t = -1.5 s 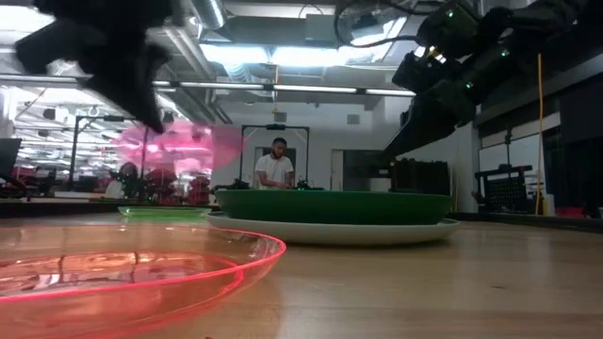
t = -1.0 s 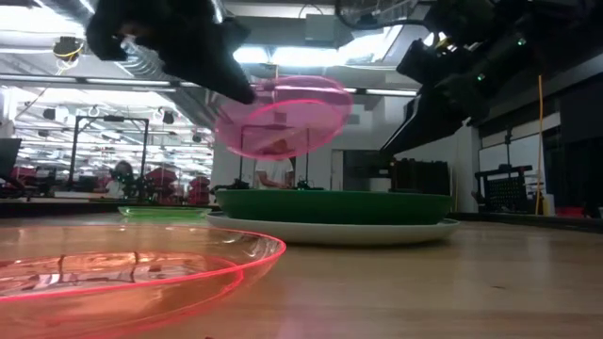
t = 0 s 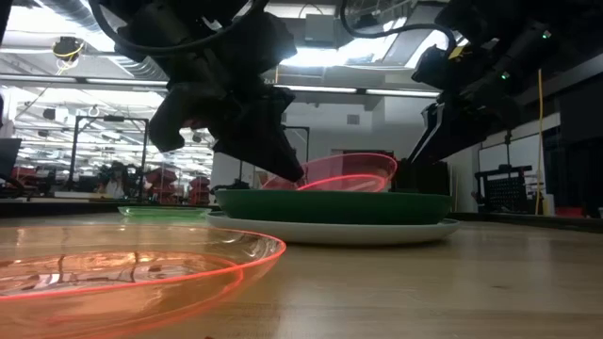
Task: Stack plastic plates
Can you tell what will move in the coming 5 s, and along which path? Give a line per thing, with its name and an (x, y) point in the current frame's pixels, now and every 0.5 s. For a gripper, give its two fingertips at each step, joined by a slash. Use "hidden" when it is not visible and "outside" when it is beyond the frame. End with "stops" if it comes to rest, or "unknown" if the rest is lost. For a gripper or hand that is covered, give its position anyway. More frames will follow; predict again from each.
translucent green plate: (165, 214) (165, 214) (165, 214) (165, 214) (165, 214) (165, 214) (167, 213) (178, 208) (221, 179) (273, 147) (326, 191)
robot's left gripper: (299, 176)/(299, 176) (295, 168)/(288, 174) (230, 130)/(222, 132) (197, 155)/(194, 158) (168, 192)/(166, 197) (164, 207)/(162, 212) (161, 214)/(161, 218) (161, 215)/(161, 216) (212, 165)/(212, 165) (263, 129)/(263, 129) (315, 185)/(314, 185)

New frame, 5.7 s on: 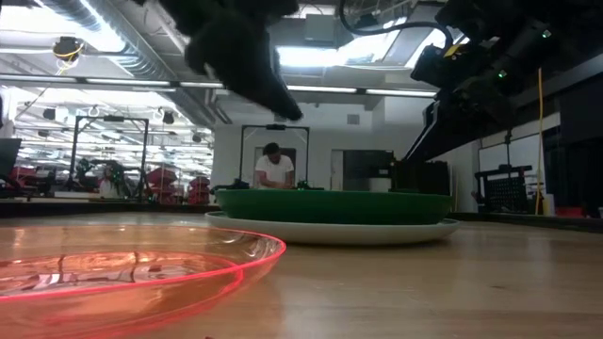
robot's left gripper: (300, 118)/(298, 119) (293, 131)/(297, 131) (276, 184)/(282, 183) (271, 207)/(278, 206) (278, 212)/(285, 209) (282, 211)/(289, 208) (280, 217)/(287, 215) (276, 208)/(282, 207) (283, 193)/(282, 195) (288, 199)/(283, 204) (289, 199)/(284, 204)

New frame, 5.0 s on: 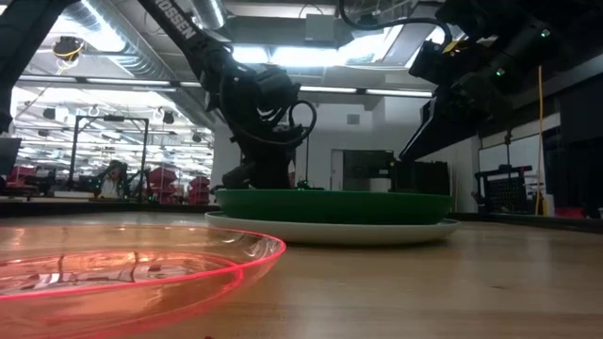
translucent green plate: hidden hidden hidden hidden hidden hidden (330, 156) (333, 170) (330, 193) (331, 195) hidden
robot's left gripper: (289, 199)/(284, 204) (288, 209)/(283, 214) (295, 214)/(290, 220) (296, 217)/(296, 217) (301, 214)/(301, 214) (304, 182)/(303, 182) (301, 154)/(301, 154) (291, 158)/(291, 158) (295, 179)/(292, 181) (297, 152)/(289, 157) (217, 127)/(208, 121)
robot's right gripper: (407, 155)/(404, 155) (407, 155)/(404, 155) (407, 155)/(404, 155) (408, 153)/(404, 154) (417, 141)/(412, 140) (437, 140)/(429, 137) (462, 143)/(454, 138) (476, 134)/(468, 131) stops

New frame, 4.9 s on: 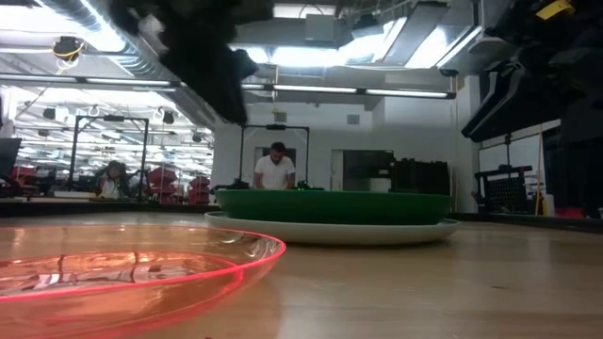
translucent orange plate: (109, 274) (109, 274) (120, 247) (126, 228) (122, 229) (112, 214) (88, 208) (83, 227) (91, 212) (151, 166) (210, 119)
robot's left gripper: (244, 124)/(236, 120) (170, 152)/(161, 143) (162, 203)/(155, 193) (152, 242)/(142, 234) (154, 246)/(145, 242) (142, 241)/(134, 240) (139, 235)/(132, 234) (139, 235)/(131, 233) (135, 233)/(134, 233) (148, 193)/(148, 193) (194, 119)/(194, 119)
robot's right gripper: (475, 134)/(468, 130) (473, 132)/(466, 128) (471, 131)/(465, 127) (469, 130)/(464, 126) (466, 127)/(462, 123) stops

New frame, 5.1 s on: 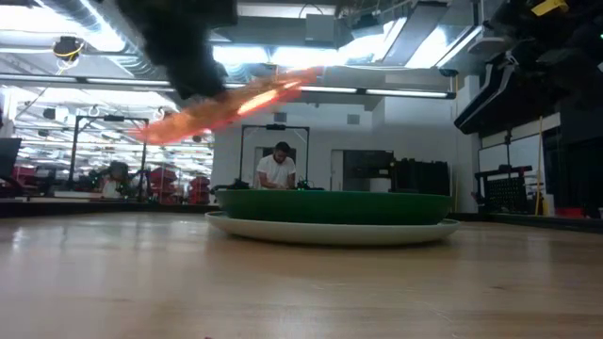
translucent orange plate: (226, 106) (320, 113) hidden hidden hidden hidden hidden hidden hidden hidden hidden
robot's left gripper: (224, 102)/(224, 102) (287, 100)/(287, 100) (300, 149)/(300, 149) (297, 156)/(301, 153) (287, 105)/(289, 101) (278, 82)/(276, 78) (224, 95)/(221, 91) (197, 93)/(194, 88) (182, 101)/(177, 95) (172, 86)/(168, 81) (153, 60)/(150, 57)
robot's right gripper: (465, 126)/(460, 121) (463, 122)/(459, 119) (461, 120)/(457, 117) (462, 119)/(458, 118) (469, 120)/(461, 119) (448, 84)/(441, 87) (435, 80)/(429, 85) (447, 90)/(445, 92) (473, 77)/(473, 78) (475, 92)/(474, 93) (476, 91)/(475, 92)

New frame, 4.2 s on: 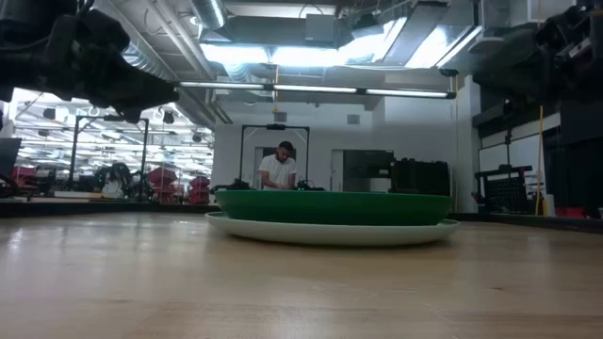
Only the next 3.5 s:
robot's left gripper: (178, 95)/(173, 89) (162, 74)/(158, 70) (157, 73)/(155, 70) (163, 89)/(162, 87) stops
robot's right gripper: (478, 75)/(477, 76) (476, 91)/(475, 92) stops

